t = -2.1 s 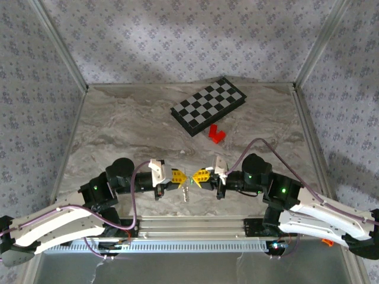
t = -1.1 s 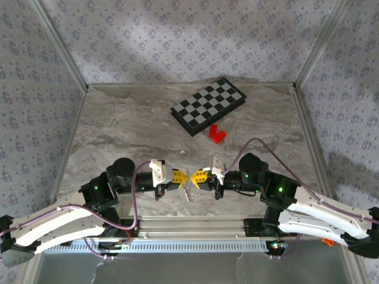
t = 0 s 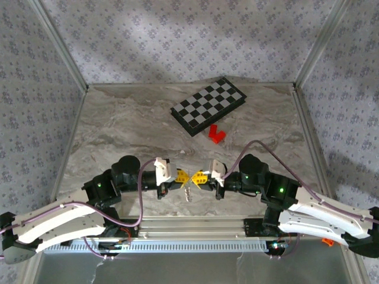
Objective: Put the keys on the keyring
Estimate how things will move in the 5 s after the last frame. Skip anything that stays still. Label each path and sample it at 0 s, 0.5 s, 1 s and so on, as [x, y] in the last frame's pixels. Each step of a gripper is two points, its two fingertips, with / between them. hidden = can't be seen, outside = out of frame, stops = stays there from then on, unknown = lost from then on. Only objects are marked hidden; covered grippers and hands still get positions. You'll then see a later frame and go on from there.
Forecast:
metal keyring holder with rings: [188, 185] [188, 185] [188, 184] [190, 182] [187, 185] [183, 189] [182, 189] [182, 189] [182, 189] [183, 191] [185, 193]
key with green tag: [191, 182] [191, 182] [191, 182] [191, 180] [188, 183] [185, 187] [185, 188] [184, 190] [184, 188] [188, 190] [192, 192]
robot's left gripper: [189, 177]/[189, 177] [188, 176]/[188, 176] [188, 175]/[188, 175] [190, 172]/[190, 172] [185, 175]/[185, 175] [183, 180]/[183, 180] [182, 181]/[182, 181] [182, 181]/[182, 181] [182, 181]/[182, 181] [181, 180]/[182, 184] [185, 181]/[186, 186]
robot's right gripper: [193, 179]/[193, 179] [193, 180]/[193, 180] [193, 180]/[194, 178] [193, 181]/[194, 179] [196, 185]/[198, 177] [190, 184]/[192, 176] [186, 184]/[186, 178] [184, 185]/[184, 180] [184, 183]/[184, 182] [188, 184]/[188, 184] [191, 188]/[191, 187]

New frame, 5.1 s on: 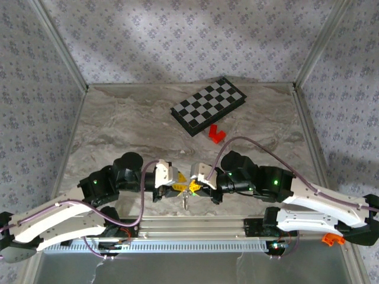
metal keyring holder with rings: [185, 193] [186, 192] [186, 189] [186, 188] [188, 189] [189, 189] [188, 188] [190, 186] [192, 189] stops
robot's right gripper: [191, 188]/[191, 188] [191, 187]/[191, 187] [189, 185]/[190, 181] [190, 183]/[191, 177] [191, 183]/[192, 177] [191, 183]/[192, 177] [191, 181]/[191, 179] [193, 179]/[193, 179] [197, 183]/[197, 183] [195, 187]/[195, 186] [193, 186]/[193, 185]

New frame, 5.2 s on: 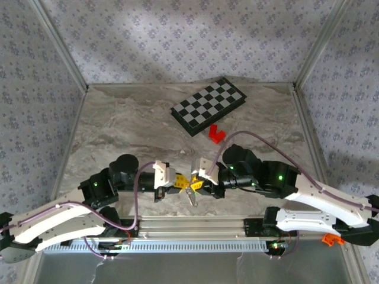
metal keyring holder with rings: [191, 190] [186, 188] [186, 187] [185, 186] [186, 187] [186, 189] [186, 190] [182, 187] [187, 188] [187, 186] [183, 186]
key with green tag: [194, 191] [188, 187] [188, 186] [188, 184] [188, 185] [189, 187] [189, 187] [185, 185] [188, 186] [189, 186] [187, 184]
robot's left gripper: [188, 183]/[188, 183] [186, 180]/[186, 180] [187, 177]/[187, 177] [187, 177]/[187, 177] [187, 176]/[187, 176] [185, 175]/[186, 180] [186, 181]/[186, 181] [183, 178]/[183, 178] [184, 178]/[184, 178] [183, 175]/[184, 179] [183, 180]/[183, 181]
robot's right gripper: [192, 186]/[193, 181] [190, 182]/[193, 168] [189, 181]/[191, 167] [189, 179]/[190, 171] [189, 178]/[189, 178] [188, 182]/[188, 182] [188, 184]/[188, 184] [188, 183]/[189, 175] [187, 181]/[188, 173] [188, 179]/[188, 179] [186, 182]/[186, 182]

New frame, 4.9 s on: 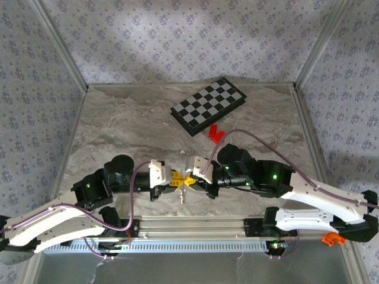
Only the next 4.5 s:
metal keyring holder with rings: [182, 186] [185, 187] [189, 185] [189, 186] [189, 187] [189, 187] [188, 188] [188, 188] [190, 189] [185, 191]
key with green tag: [187, 184] [187, 185] [191, 182] [192, 186] [192, 186] [192, 186] [191, 186] [191, 186] [196, 188] [192, 189]
robot's left gripper: [183, 178]/[183, 181] [183, 179]/[183, 179] [187, 175]/[187, 175] [190, 178]/[190, 178] [190, 178]/[190, 178] [188, 176]/[188, 177] [184, 179]/[184, 179] [186, 179]/[187, 179] [188, 177]/[188, 180] [187, 181]/[188, 184]
robot's right gripper: [186, 181]/[186, 181] [186, 181]/[186, 180] [190, 184]/[191, 174] [193, 181]/[195, 173] [192, 179]/[192, 178] [190, 178]/[190, 178] [187, 181]/[187, 180] [189, 183]/[189, 180] [192, 183]/[192, 183] [192, 186]/[192, 186]

